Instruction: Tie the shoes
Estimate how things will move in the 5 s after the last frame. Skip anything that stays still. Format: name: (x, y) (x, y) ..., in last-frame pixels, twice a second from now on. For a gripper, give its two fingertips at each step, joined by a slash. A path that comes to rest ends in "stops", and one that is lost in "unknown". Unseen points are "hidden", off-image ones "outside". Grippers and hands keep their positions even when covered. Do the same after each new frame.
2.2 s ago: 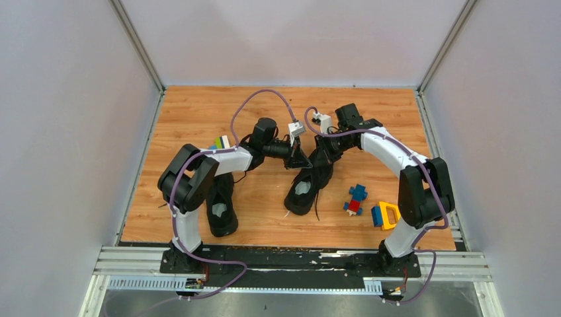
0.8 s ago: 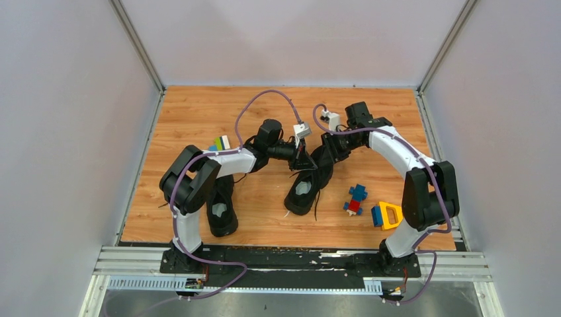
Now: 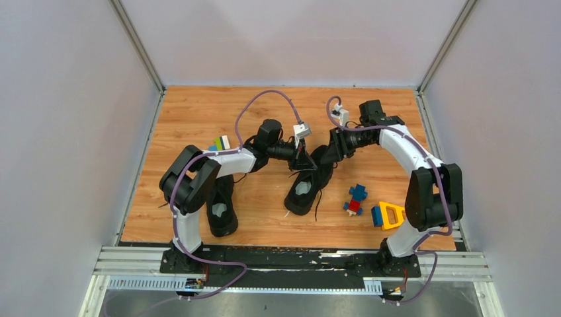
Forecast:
robot's right gripper: (321, 162)/(325, 159) (331, 155)/(334, 153) (324, 164)/(327, 162) (322, 170)/(325, 167) (320, 169)/(323, 165) (317, 166)/(319, 163) (315, 166)/(316, 166) (316, 167)/(316, 167) (314, 168)/(315, 168) (316, 171)/(322, 170) (316, 176)/(320, 174)

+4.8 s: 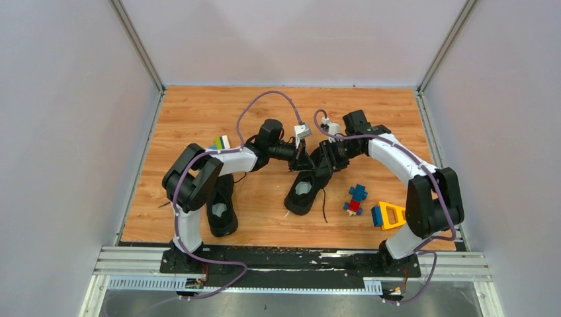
robot's left gripper: (318, 170)/(318, 170) (318, 168)/(318, 168) (319, 169)/(319, 169) (318, 168)/(318, 168) (317, 167)/(317, 167) (317, 167)/(317, 167) (317, 167)/(317, 167) (317, 167)/(317, 167) (314, 165)/(314, 168) (305, 154)/(307, 160) (313, 160)/(316, 165)
robot's right gripper: (316, 175)/(321, 174) (323, 174)/(327, 172) (329, 172)/(334, 169) (321, 167)/(323, 165) (318, 169)/(320, 167) (316, 170)/(318, 168) (315, 170)/(316, 169) (315, 169)/(315, 168) (318, 168)/(319, 168) stops

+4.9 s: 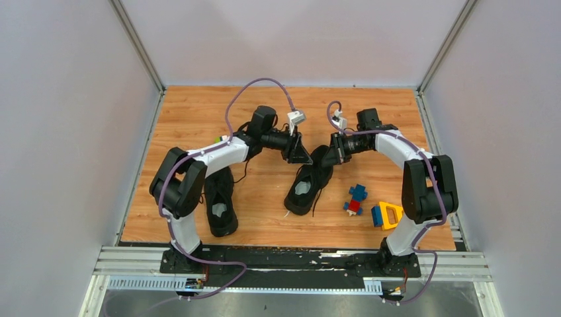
robot's left gripper: (310, 157)/(313, 162) (314, 153)/(321, 158) (312, 158)/(320, 162) (317, 159)/(322, 161) (319, 161)/(323, 162) (320, 163)/(320, 163) (296, 158)/(296, 158) (283, 161)/(283, 161) (289, 165)/(289, 165) stops
robot's right gripper: (319, 165)/(320, 165) (319, 164)/(319, 164) (319, 163)/(320, 163) (319, 163)/(320, 163) (319, 163)/(320, 163) (320, 162)/(320, 162) (328, 165)/(328, 165) (332, 174)/(332, 174) (340, 167)/(341, 167) (344, 167)/(344, 167) (342, 181)/(342, 181)

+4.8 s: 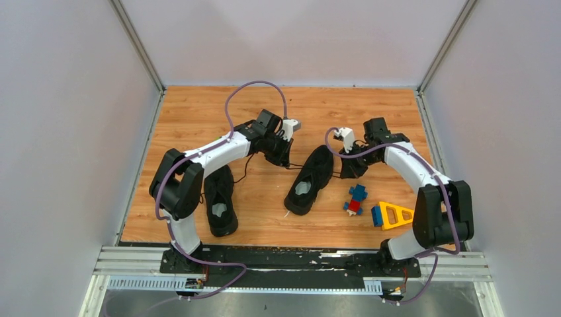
robot's left gripper: (289, 165)/(289, 165) (284, 161)/(284, 161) (277, 156)/(277, 156) (274, 156)/(274, 156) (277, 159)/(278, 160) (275, 151)/(280, 154) (288, 195)/(292, 198) (293, 197)/(297, 201) (300, 148)/(306, 153) (302, 164)/(307, 166) (300, 162)/(304, 163)
robot's right gripper: (341, 177)/(341, 177) (342, 179)/(342, 179) (342, 179)/(342, 178) (344, 177)/(344, 176) (340, 182)/(342, 180) (331, 166)/(332, 165) (319, 174)/(320, 174) (314, 167)/(316, 168) (321, 159)/(323, 159) (317, 158)/(319, 159) (312, 160)/(314, 162)

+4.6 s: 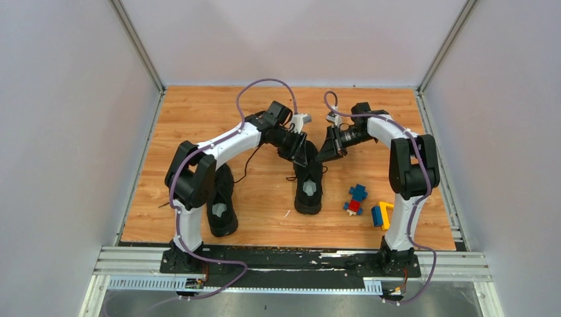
robot's right gripper: (315, 160)/(317, 161) (312, 161)/(314, 163) (309, 162)/(311, 165) (309, 162)/(311, 164) (309, 163)/(311, 165) (309, 163)/(310, 166) (308, 164)/(309, 167) stops

